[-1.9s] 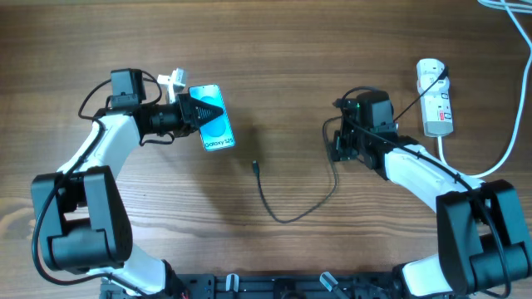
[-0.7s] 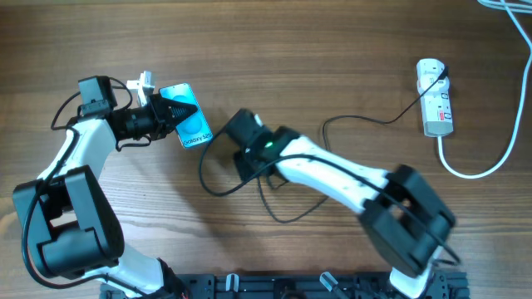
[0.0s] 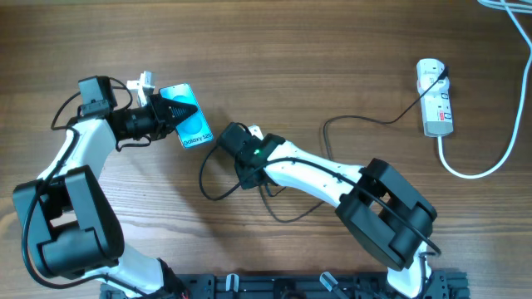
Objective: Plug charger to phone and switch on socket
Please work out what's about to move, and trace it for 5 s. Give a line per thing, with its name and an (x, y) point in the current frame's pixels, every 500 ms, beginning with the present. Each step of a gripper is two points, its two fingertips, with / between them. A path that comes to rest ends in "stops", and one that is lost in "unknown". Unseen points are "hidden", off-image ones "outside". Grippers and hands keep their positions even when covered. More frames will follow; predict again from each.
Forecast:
blue Galaxy phone: (186, 115) (181, 116) (187, 113) (191, 109) (188, 103) (201, 103) (199, 101) (199, 100) (197, 99) (193, 96) (199, 99)
black charger cable plug: (256, 167) (249, 159) (227, 154) (210, 150) (211, 153) (216, 146) (213, 143) (215, 140) (213, 138) (210, 134) (215, 137)
robot's left gripper: (192, 109)/(193, 108) (188, 109)/(188, 109) (186, 103)/(186, 103) (198, 104)/(198, 104) (195, 97)/(195, 97) (213, 97)/(213, 97) (208, 95)/(208, 94) (207, 94)/(207, 94) (206, 94)/(206, 94) (201, 90)/(201, 90) (208, 94)/(208, 94)
robot's right gripper: (254, 173)/(258, 171) (254, 170)/(254, 170) (219, 164)/(219, 164) (215, 156)/(215, 156) (217, 165)/(218, 165) (219, 153)/(219, 153) (220, 155)/(220, 155) (218, 148)/(218, 148) (217, 145)/(217, 145) (212, 139)/(212, 139) (210, 141)/(246, 128)

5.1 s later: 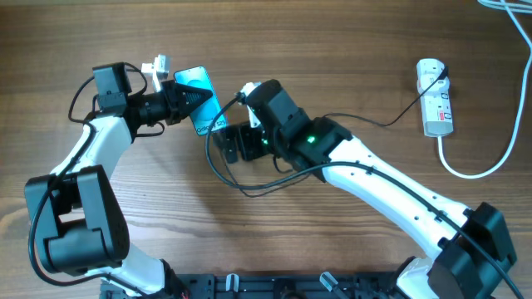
blue Galaxy phone: (200, 100) (210, 103) (213, 103) (214, 102) (220, 102) (232, 103) (234, 100) (254, 110) (257, 130) (255, 131) (252, 132)
black charger cable plug: (216, 138) (223, 141) (225, 141) (226, 140) (230, 143) (237, 147) (238, 146) (258, 152) (263, 165) (261, 165) (258, 166)
robot's left gripper: (208, 94)/(208, 94) (220, 97)/(220, 97) (224, 98)/(224, 98) (221, 95)/(221, 95) (224, 98)/(224, 98) (246, 100)/(246, 100) (247, 100)/(246, 100) (204, 85)/(202, 85) stops
robot's right gripper: (218, 141)/(255, 129) (218, 163)/(244, 155) (226, 152)/(227, 152) (221, 148)/(222, 148) (234, 130)/(265, 124) (235, 126)/(243, 121) (234, 125)/(235, 124) (255, 130)/(256, 130) (259, 147)/(260, 147) stops

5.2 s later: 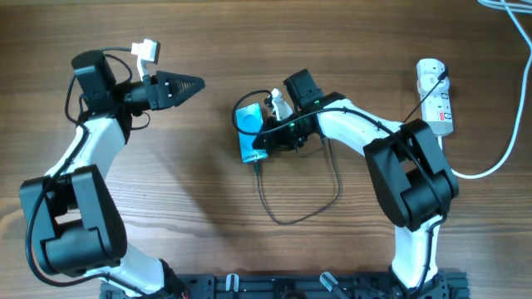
robot's right gripper: (253, 146)/(261, 147) (256, 144)/(266, 145) (264, 131)/(283, 135) (269, 124)/(303, 131) (302, 81)/(339, 92) (393, 41)/(429, 62) (462, 54)/(494, 83) (466, 104)/(495, 134) (455, 95)/(485, 122) (448, 98)/(475, 124) (447, 95)/(473, 123)

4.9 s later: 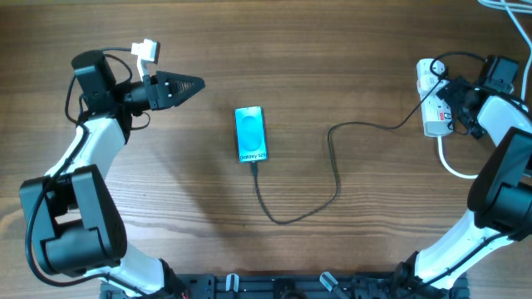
robot's right gripper: (447, 95)/(473, 122) (446, 94)/(470, 122) (445, 107)/(476, 131) (442, 101)/(476, 122) (442, 101)/(476, 121) (443, 99)/(477, 120) (481, 62)/(522, 87) (476, 41)/(525, 62) (405, 81)/(451, 92) (370, 119)/(411, 123) (361, 144)/(399, 145)

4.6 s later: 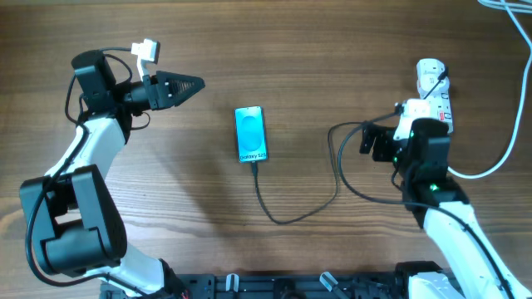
robot's left gripper: (202, 84)/(200, 84) (202, 84)/(200, 84) (202, 84)/(200, 84) (202, 84)/(201, 84) (202, 84)/(201, 84) (202, 84)/(201, 84) (202, 84)/(201, 84) (202, 84)/(201, 84) (198, 87)/(225, 75) (168, 134)/(201, 120) (157, 175)/(188, 161)
robot's right gripper: (365, 123)/(405, 125) (361, 153)/(398, 153) (361, 167)/(400, 165) (370, 157)/(413, 152) (373, 156)/(417, 150) stops

